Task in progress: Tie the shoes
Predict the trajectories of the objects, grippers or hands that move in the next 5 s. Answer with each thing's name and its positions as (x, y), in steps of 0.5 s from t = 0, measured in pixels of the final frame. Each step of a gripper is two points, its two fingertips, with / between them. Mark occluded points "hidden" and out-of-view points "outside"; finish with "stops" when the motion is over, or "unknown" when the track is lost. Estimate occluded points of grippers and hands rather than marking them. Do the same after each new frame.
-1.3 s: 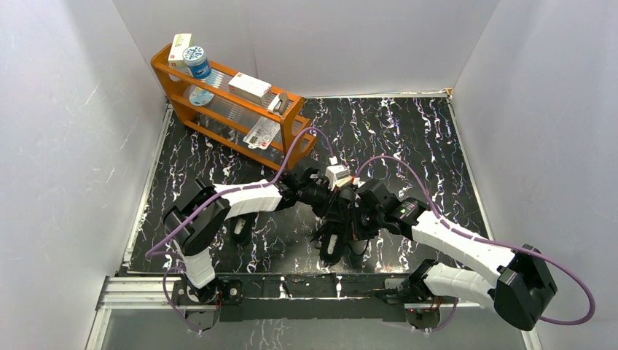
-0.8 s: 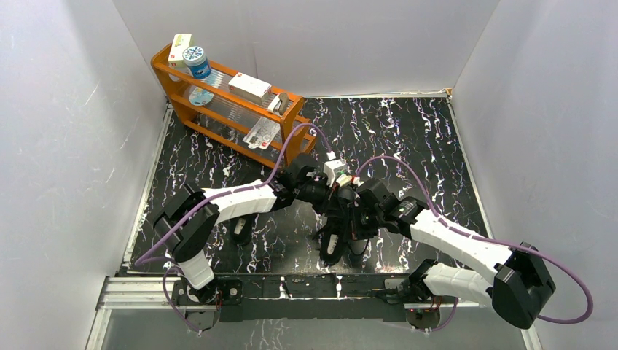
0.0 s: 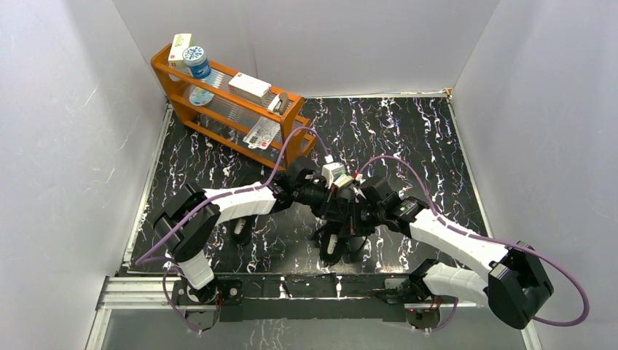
robot's left gripper: (344, 220)/(344, 220) (342, 220)/(342, 220) (340, 216)/(340, 216) (340, 217)/(340, 217) (340, 216)/(340, 216) (331, 215)/(335, 218) (332, 216)/(335, 220) (334, 220)/(335, 221) (337, 215)/(337, 215) stops
robot's right gripper: (340, 234)/(340, 234) (341, 231)/(341, 231) (339, 226)/(339, 226) (336, 227)/(336, 227) (337, 221)/(337, 221) (338, 223)/(338, 223) (338, 223)/(338, 223) (338, 224)/(338, 224) (338, 221)/(347, 223) (342, 210)/(348, 210) (335, 210)/(338, 211)

